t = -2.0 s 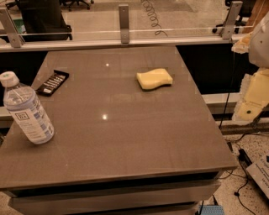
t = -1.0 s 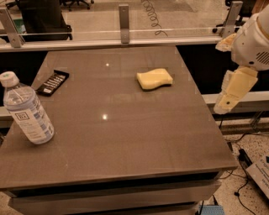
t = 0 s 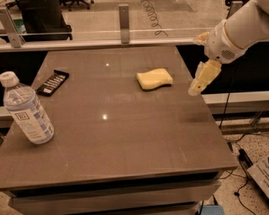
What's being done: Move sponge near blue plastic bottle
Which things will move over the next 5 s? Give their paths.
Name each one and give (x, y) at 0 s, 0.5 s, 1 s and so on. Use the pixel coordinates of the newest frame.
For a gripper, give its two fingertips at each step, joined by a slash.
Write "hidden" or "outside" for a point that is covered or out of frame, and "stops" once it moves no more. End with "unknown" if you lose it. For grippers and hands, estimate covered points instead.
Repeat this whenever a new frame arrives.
yellow sponge: (154, 79) (154, 79) (154, 79) (154, 79) (154, 79) (153, 78) (151, 76) (138, 79) (134, 80) (123, 78) (103, 82)
robot gripper: (192, 93)/(194, 41) (182, 92)/(185, 43) (172, 91)/(176, 46) (166, 91)/(170, 52) (162, 88)/(164, 64) (159, 84)/(160, 70) (157, 81)/(157, 69) (146, 85)/(145, 71) (143, 86)/(142, 72) (132, 84)/(130, 70) (112, 88)/(111, 73)

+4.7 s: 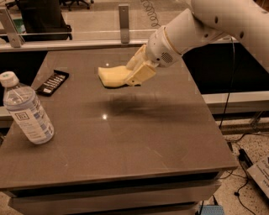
yellow sponge: (119, 77) (95, 85) (78, 96) (66, 107) (61, 117) (62, 125) (62, 129) (61, 131) (61, 131) stops
blue plastic bottle: (28, 111) (28, 111) (28, 111) (25, 113) (19, 116) (15, 119) (12, 121) (10, 122) stops
robot gripper: (128, 83)/(127, 69) (104, 90)/(103, 75) (87, 102)/(85, 86) (77, 112)/(75, 95) (72, 122)/(70, 105) (74, 128)/(70, 111) (73, 132)/(69, 115) (71, 134)/(67, 116) (71, 134)/(67, 115) (75, 140)/(67, 102) (86, 140)/(76, 88)

